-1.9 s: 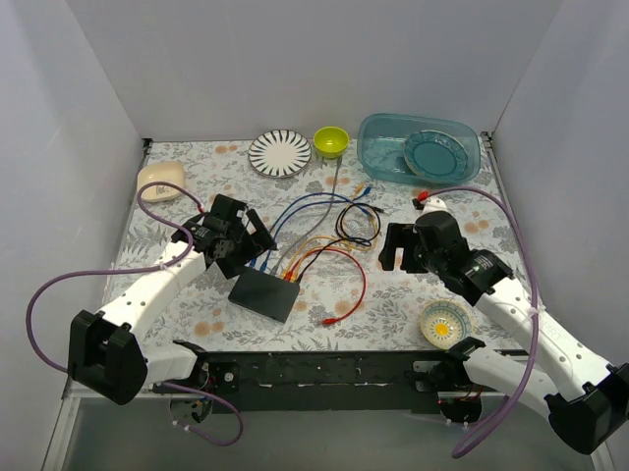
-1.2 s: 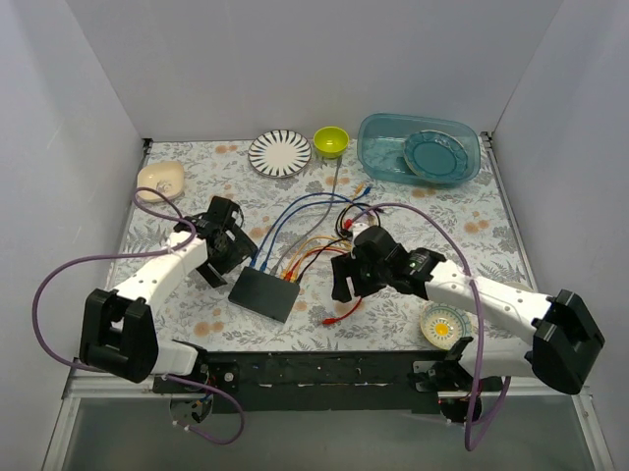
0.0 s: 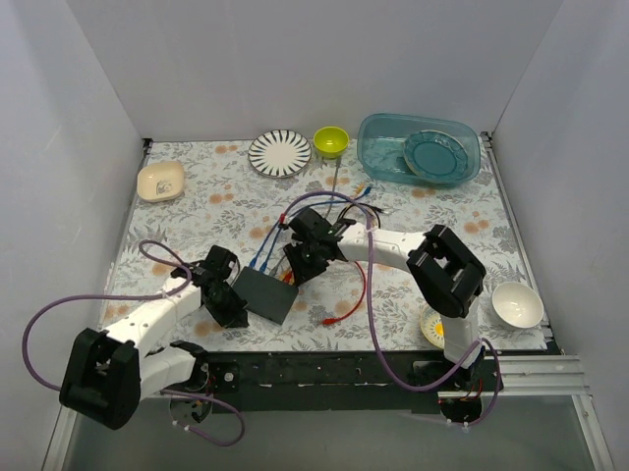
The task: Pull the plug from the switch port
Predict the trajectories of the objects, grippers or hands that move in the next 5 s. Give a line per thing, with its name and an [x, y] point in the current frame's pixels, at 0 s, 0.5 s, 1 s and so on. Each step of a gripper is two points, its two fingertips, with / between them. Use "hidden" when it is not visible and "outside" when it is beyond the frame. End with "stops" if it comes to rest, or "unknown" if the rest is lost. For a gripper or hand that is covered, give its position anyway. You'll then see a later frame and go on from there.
black network switch: [263, 293] [260, 293] [263, 277] [263, 276] [262, 276] [265, 270] [272, 248] [282, 230] [289, 227] stops
blue ethernet cable: [300, 212] [311, 222] [332, 225] [329, 226] [328, 227] [347, 245] [354, 283] [327, 312] [302, 321] stops
blue ethernet cable: [308, 217] [320, 222] [342, 225] [336, 228] [334, 230] [354, 254] [349, 294] [321, 322] [308, 330] stops
grey ethernet cable: [314, 220] [318, 225] [331, 218] [332, 219] [333, 220] [343, 227] [352, 255] [346, 288] [339, 302] stops
yellow ethernet cable: [338, 235] [340, 238] [348, 245] [349, 249] [350, 250] [356, 269] [344, 297] [312, 312] [291, 314] stops
yellow ethernet cable: [332, 238] [336, 241] [345, 257] [346, 261] [347, 262] [352, 280] [326, 306] [277, 314] [252, 309] stops
red ethernet cable: [335, 280] [332, 301] [327, 300] [328, 298] [328, 297] [322, 312] [283, 308] [247, 284] [239, 268] stops
black cable: [349, 233] [351, 236] [355, 245] [356, 248] [357, 249] [363, 268] [344, 295] [303, 310] [278, 313] stops
robot's left gripper: [246, 325]/[247, 324] [249, 323]/[252, 321] [235, 274]/[240, 269] [262, 297]/[267, 293] [266, 324]/[269, 320] [279, 319]/[282, 315] [266, 293]/[270, 289] [256, 254]/[260, 250] [240, 248]/[245, 242] [248, 269]/[253, 263] [224, 236]/[245, 209]
robot's right gripper: [296, 285]/[302, 281] [290, 298]/[296, 294] [279, 285]/[287, 280] [276, 207]/[284, 206] [278, 233]/[286, 233] [299, 246]/[308, 245] [308, 259]/[317, 257] [305, 276]/[315, 274] [334, 267]/[343, 266] [313, 274]/[322, 274] [332, 261]/[351, 259]

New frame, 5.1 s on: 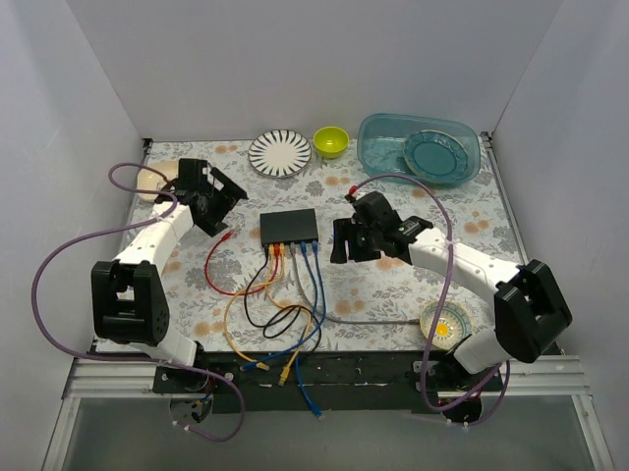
robot's left gripper: [227, 225]/[247, 198] [269, 216]/[280, 203] [279, 221]/[285, 216] [280, 225]/[285, 220] [289, 227]/[294, 221] [291, 228]/[295, 222] [291, 229]/[296, 224] stops
robot's right gripper: [331, 260]/[352, 258] [322, 255]/[338, 257] [311, 240]/[321, 247] [318, 239]/[325, 244] [312, 243]/[319, 249] [311, 239]/[316, 244] [314, 241]/[316, 244] [317, 239]/[320, 244] [313, 236]/[317, 241] [311, 236]/[316, 242] [310, 245]/[315, 251]

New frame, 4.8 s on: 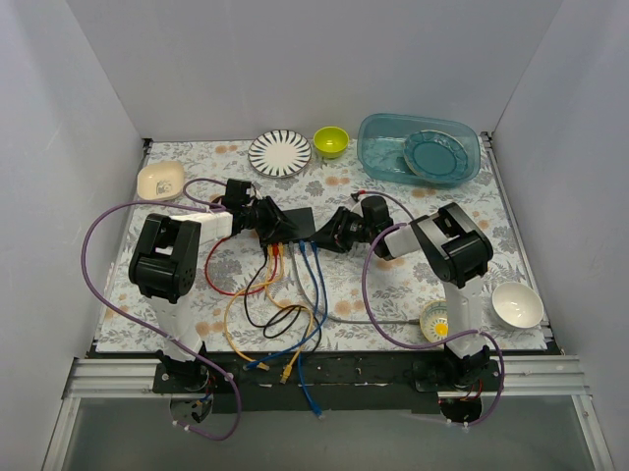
blue ethernet cable: [303, 320] [303, 320] [303, 320] [303, 320] [303, 320] [305, 322] [309, 330] [326, 318] [337, 306] stops
robot's left gripper: [293, 233]/[298, 228] [293, 233]/[298, 228] [293, 234]/[298, 229] [293, 235]/[298, 229] [294, 235]/[299, 229] [296, 237]/[301, 231] [307, 246]/[312, 240] [296, 235]/[304, 226] [277, 227]/[287, 214] stops
robot's right gripper: [310, 239]/[316, 245] [309, 244]/[314, 250] [310, 241]/[313, 247] [312, 236]/[314, 241] [312, 237]/[315, 242] [314, 241]/[314, 242] [322, 252]/[322, 253] [371, 242]/[372, 243] [323, 221]/[336, 225] [298, 244]/[308, 247] [299, 239]/[303, 242]

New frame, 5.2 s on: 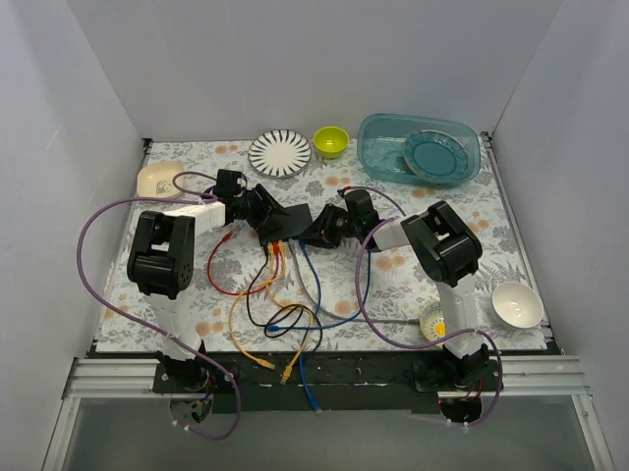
blue ethernet cable: [310, 326] [310, 324] [314, 332] [324, 340] [341, 326] stops
grey ethernet cable: [339, 301] [339, 301] [340, 303] [340, 302] [340, 302] [340, 302] [340, 301] [340, 301] [341, 303] [344, 309] [353, 312]
robot's left gripper: [282, 226]/[290, 214] [286, 227]/[293, 216] [305, 239]/[312, 228] [299, 233]/[306, 223] [281, 225]/[291, 210] [281, 227]/[290, 213] [281, 229]/[290, 215] [281, 229]/[290, 216] [284, 233]/[293, 220] [298, 242]/[307, 229] [287, 235]/[297, 222]
robot's right gripper: [300, 236]/[305, 241] [300, 237]/[302, 238] [307, 244]/[308, 245] [327, 254]/[328, 254] [328, 225]/[339, 229] [298, 247]/[307, 250] [291, 240]/[296, 243] [293, 239]/[296, 242] [293, 240]/[294, 242] [299, 251]/[301, 252] [332, 256]/[334, 257]

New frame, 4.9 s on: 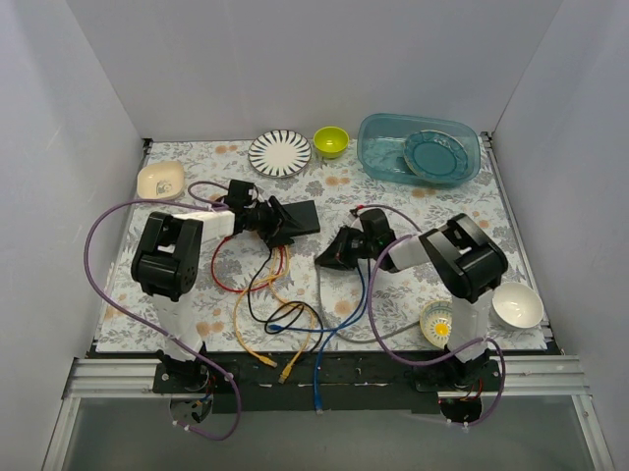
grey ethernet cable: [352, 317] [356, 299] stops
red ethernet cable: [245, 266] [245, 265] [245, 265] [245, 265] [246, 265] [249, 267] [251, 268] [251, 268] [251, 268] [250, 269] [255, 277]
robot's left gripper: [292, 240]/[302, 227] [279, 213]/[288, 198] [271, 214]/[280, 200] [272, 220]/[281, 206] [271, 221]/[280, 208] [271, 224]/[279, 211] [271, 225]/[280, 212] [271, 225]/[280, 212] [271, 225]/[280, 212] [280, 233]/[288, 218] [282, 232]/[290, 218]
robot's right gripper: [317, 261]/[319, 262] [315, 229]/[325, 233] [290, 249]/[297, 252] [284, 239]/[291, 244] [285, 235]/[289, 238] [283, 233]/[287, 237] [283, 234]/[287, 237] [284, 235]/[287, 237] [284, 236]/[287, 237] [288, 242]/[289, 243] [295, 252]/[296, 252]

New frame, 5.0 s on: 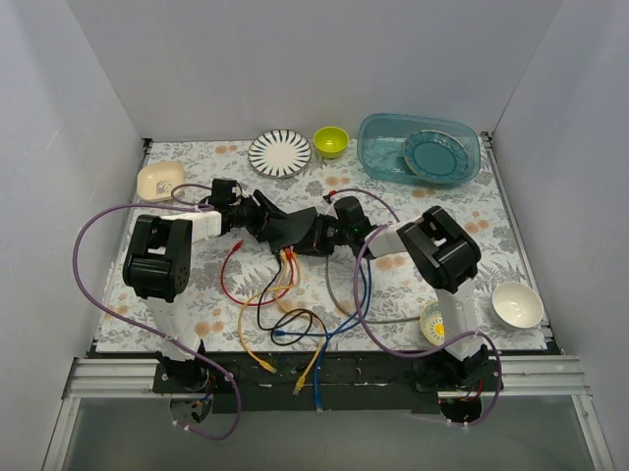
yellow ethernet cable: [300, 322] [310, 332] stops
yellow ethernet cable: [264, 313] [274, 320] [273, 319] [274, 320] [275, 320] [275, 319] [271, 318] [268, 318] [288, 313] [299, 310] [299, 310]
red ethernet cable: [255, 277] [268, 289] [266, 287] [267, 288] [268, 288] [268, 288] [264, 287] stops
black cable: [290, 319] [303, 327] stops
robot's left gripper: [282, 232]/[290, 218] [287, 233]/[295, 219] [300, 250]/[310, 237] [291, 234]/[301, 220] [288, 235]/[297, 221] [287, 234]/[297, 221] [288, 237]/[298, 223] [286, 250]/[296, 237] [284, 252]/[293, 238] [274, 231]/[283, 217] [275, 236]/[284, 222]
robot's right gripper: [295, 252]/[296, 252] [305, 257]/[306, 257] [301, 253]/[301, 253] [303, 255]/[306, 257] [302, 255]/[306, 258] [298, 251]/[302, 254] [295, 252]/[295, 252] [296, 256]/[296, 256] [322, 263]/[322, 263] [318, 241]/[328, 244] [288, 256]/[296, 258]

